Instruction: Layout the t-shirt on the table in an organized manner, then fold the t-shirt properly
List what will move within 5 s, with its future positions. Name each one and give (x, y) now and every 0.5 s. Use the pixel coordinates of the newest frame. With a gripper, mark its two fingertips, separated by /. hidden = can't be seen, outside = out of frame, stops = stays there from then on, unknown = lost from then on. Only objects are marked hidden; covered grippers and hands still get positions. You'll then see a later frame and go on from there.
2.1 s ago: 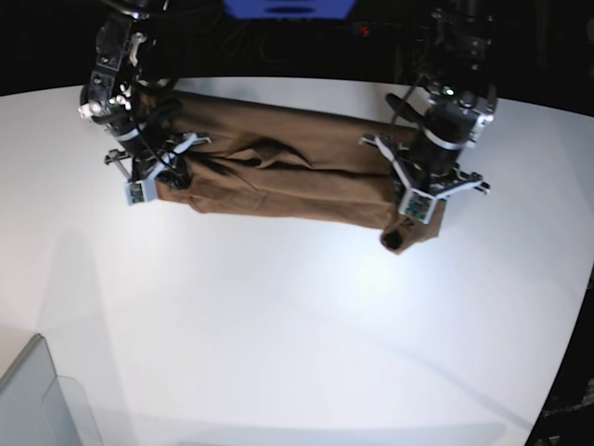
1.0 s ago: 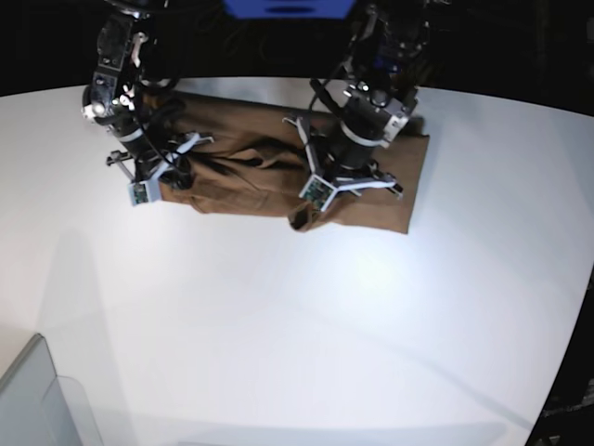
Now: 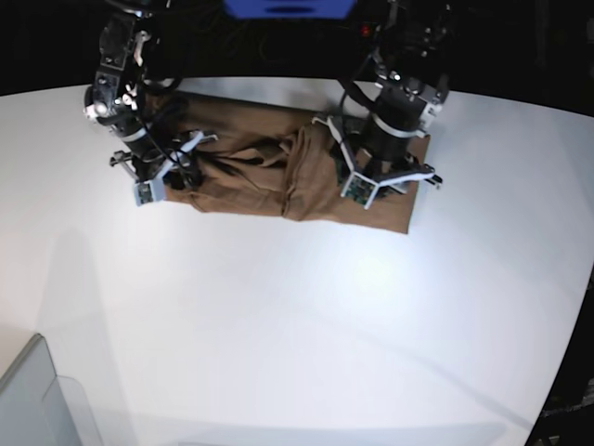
brown t-shirt: (291, 167) (280, 165) (269, 164) (282, 168) (294, 173) (306, 177) (329, 173) (350, 174) (356, 173) (360, 171) (364, 169)
robot's left gripper: (365, 195)/(344, 182) (426, 206)/(405, 199) (412, 195)/(392, 185) (433, 187)/(413, 179) (438, 189)/(418, 182) (475, 171)/(454, 166) (425, 161)/(425, 161) (414, 167)/(414, 167) (421, 163)/(421, 163) (449, 167)/(449, 167) (483, 159)/(483, 159)
robot's right gripper: (195, 176)/(181, 178) (187, 170)/(149, 179) (173, 154)/(137, 157) (192, 165)/(164, 168) (190, 179)/(184, 180) (214, 213)/(207, 216) (292, 198)/(285, 202) (367, 190)/(361, 196) (403, 179)/(399, 185) (429, 161)/(415, 185) (441, 165)/(415, 206)

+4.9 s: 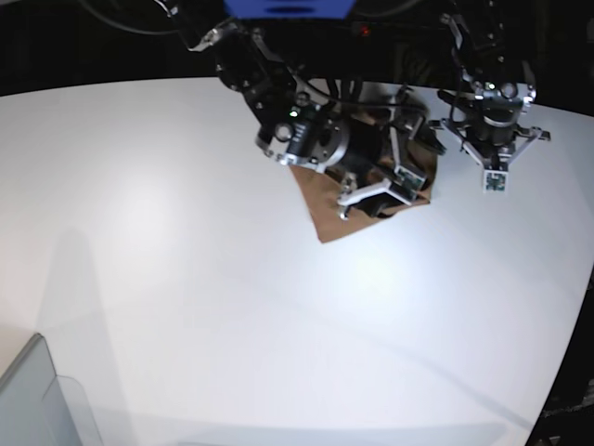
brown t-shirt: (364, 170) (365, 165) (366, 164) (365, 164) (364, 166) (367, 173) (381, 181) (389, 187) (390, 187) (391, 187) (381, 195)
robot's left gripper: (478, 159)/(478, 159) (522, 154)/(521, 154) (505, 164)/(481, 166) (452, 185)/(422, 184) (418, 184)/(400, 184) (432, 217)/(430, 217) (438, 203)/(436, 203) (457, 213)/(437, 214) (487, 188)/(446, 188) (452, 169)/(413, 173) (439, 178)/(406, 186)
robot's right gripper: (441, 152)/(418, 192) (384, 214)/(349, 248) (341, 229)/(302, 257) (341, 225)/(302, 252) (337, 223)/(299, 250) (337, 220)/(299, 248) (332, 219)/(294, 246) (332, 219)/(294, 246) (332, 219)/(294, 246) (332, 218)/(295, 246) (326, 215)/(289, 243)

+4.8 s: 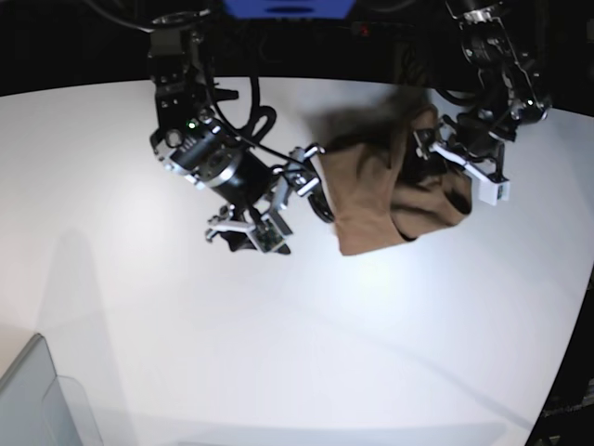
brown t-shirt: (392, 188) (366, 207) (334, 211) (334, 211) (333, 211) (333, 209) (302, 208) (284, 208) (288, 208) (292, 209) (299, 211)
robot's left gripper: (444, 169)/(408, 176) (418, 195)/(384, 200) (374, 216)/(369, 215) (374, 221)/(369, 219) (379, 222)/(374, 220) (392, 238)/(387, 235) (305, 240)/(303, 234) (289, 250)/(287, 235) (309, 295)/(307, 242) (333, 329)/(326, 273) (527, 226)/(491, 192)
robot's right gripper: (328, 216)/(291, 244) (323, 212)/(286, 240) (270, 210)/(232, 234) (320, 212)/(309, 219) (324, 176)/(320, 178) (252, 198)/(246, 201) (173, 181)/(167, 183) (172, 179)/(166, 180) (173, 180)/(167, 181) (181, 189)/(176, 190) (203, 184)/(198, 185)

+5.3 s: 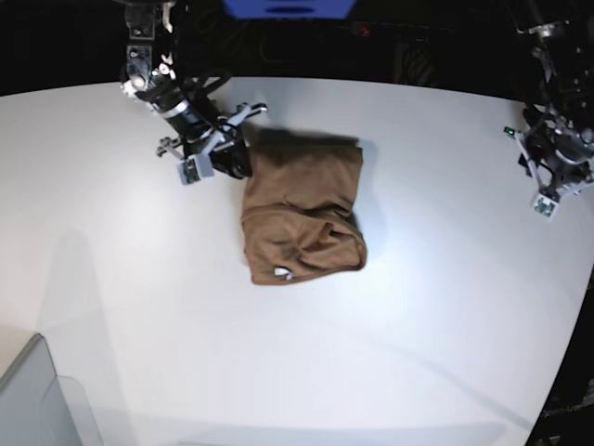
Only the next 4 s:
robot's left gripper: (546, 180)/(528, 170) (516, 122)/(500, 114) (474, 69)/(473, 69) (457, 56)/(457, 56) (407, 15)/(407, 15) (395, 20)/(395, 20) (396, 26)/(396, 26) (396, 27)/(396, 27) (397, 46)/(397, 46)
robot's right gripper: (249, 170)/(244, 172) (187, 178)/(182, 179) (104, 152)/(99, 151) (37, 91)/(34, 88) (93, 49)/(90, 47) (160, 49)/(158, 46) (197, 49)/(194, 48) (211, 19)/(207, 20) (201, 29)/(197, 30)

